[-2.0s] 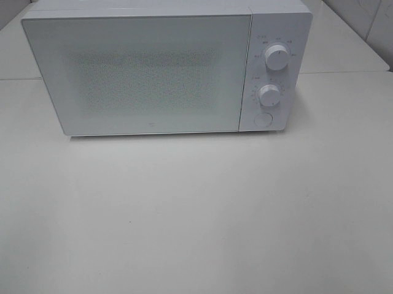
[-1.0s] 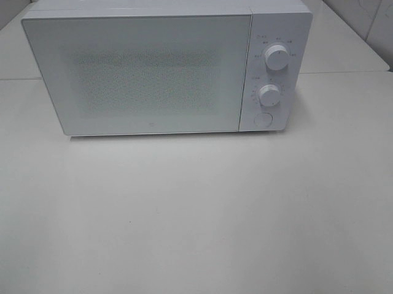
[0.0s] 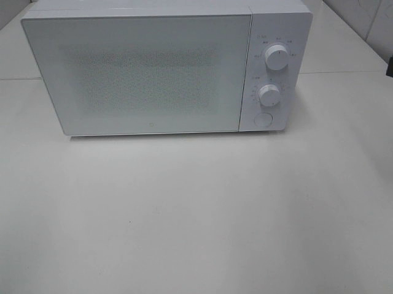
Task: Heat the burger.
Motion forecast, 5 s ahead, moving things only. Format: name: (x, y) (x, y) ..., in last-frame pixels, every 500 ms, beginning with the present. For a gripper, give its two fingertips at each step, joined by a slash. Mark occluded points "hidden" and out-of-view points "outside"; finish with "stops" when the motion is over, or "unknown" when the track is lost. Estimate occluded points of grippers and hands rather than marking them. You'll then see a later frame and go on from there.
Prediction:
right gripper: outside (303, 86)/(321, 82) (286, 90)/(309, 85) (266, 94)/(294, 89) (255, 100)/(287, 95) (259, 96)/(287, 92) (258, 96)/(285, 94) (256, 96)/(283, 94) (256, 96)/(282, 94) (258, 98)/(280, 95) (259, 94)/(278, 100)

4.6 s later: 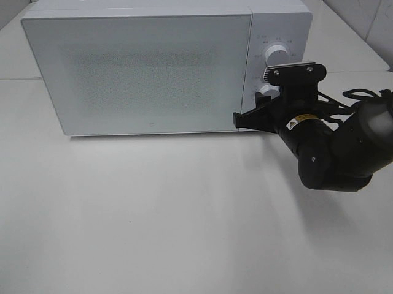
right gripper: (258, 98)/(280, 96) (259, 93)/(278, 101) (262, 87)/(274, 105) (267, 82)/(270, 108) (247, 101)/(263, 113) (226, 130)/(240, 126) (242, 151)/(257, 147) (309, 146)/(347, 142) outside outside outside

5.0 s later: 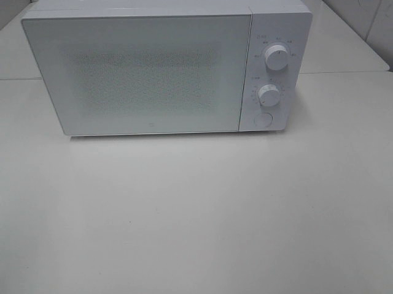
right gripper: outside outside outside outside outside (354, 82)/(359, 80) (332, 88)/(337, 85) (304, 103)/(307, 100) (287, 116)/(290, 115) (274, 125)/(277, 127) (264, 124)/(266, 127)

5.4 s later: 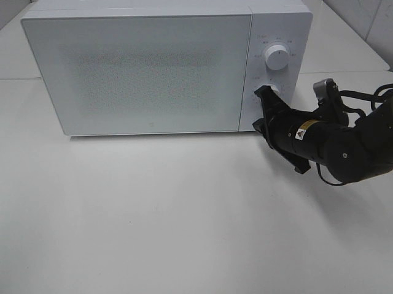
white microwave door: (145, 75) (145, 75) (145, 75) (145, 75) (144, 76) (122, 110) (97, 131) (88, 136) stops
right gripper: (255, 124)/(257, 127) (260, 123)/(261, 127) (261, 120)/(262, 123) (257, 119)/(258, 122) (256, 118)/(258, 122) (256, 118)/(258, 122) (256, 115)/(258, 118) (252, 117)/(255, 118) (240, 128)/(244, 125) (247, 138)/(255, 134) (269, 146)/(283, 142)

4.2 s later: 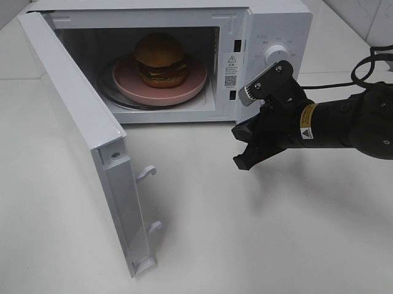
right gripper: (234, 133)/(238, 129) (256, 141)/(266, 137) (278, 149)/(295, 145) (260, 150)/(280, 145) (216, 145)/(236, 140) (187, 146)/(188, 132) (168, 124)/(164, 108) (160, 123)/(157, 100) (155, 127)/(155, 98) (168, 123)/(168, 94) (174, 114)/(174, 94)

